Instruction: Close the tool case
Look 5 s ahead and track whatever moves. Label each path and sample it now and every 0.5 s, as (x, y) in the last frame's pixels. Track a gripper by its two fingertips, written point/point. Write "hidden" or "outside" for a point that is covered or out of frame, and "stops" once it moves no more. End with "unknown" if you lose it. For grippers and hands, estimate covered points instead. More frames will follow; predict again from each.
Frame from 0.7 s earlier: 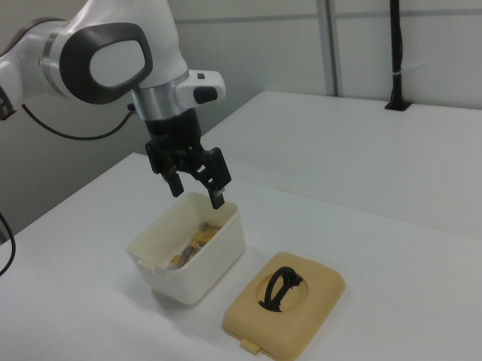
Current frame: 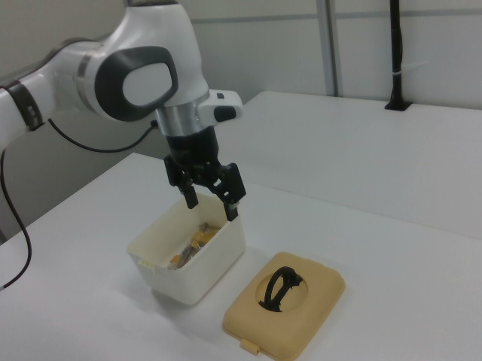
tan lid with black handle: (285, 306) (285, 306) (285, 306) (285, 306) (285, 307) (286, 307) (277, 282) (265, 250) (222, 230) (198, 227) (182, 227)
gripper: (232, 217)/(196, 207) (254, 239)/(219, 228) (302, 289)/(269, 275) (307, 290)/(274, 276) (288, 284)/(265, 276) (280, 284)/(276, 282) (276, 264)/(272, 263) (260, 223)/(256, 222) (213, 206)/(210, 205) (174, 203)/(172, 202) (174, 207)/(171, 205)

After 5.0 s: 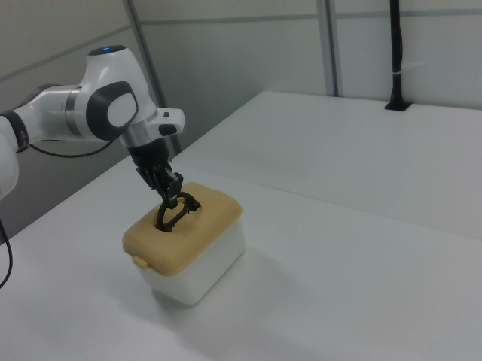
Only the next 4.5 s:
gripper: (174, 207)/(171, 205) (172, 205)/(170, 204) (176, 205)/(173, 204) (185, 206)/(167, 199) (198, 180)/(170, 171) (216, 183)/(183, 172) (209, 195)/(175, 183) (206, 209)/(173, 197) (208, 213)/(175, 200) (209, 215)/(176, 201)

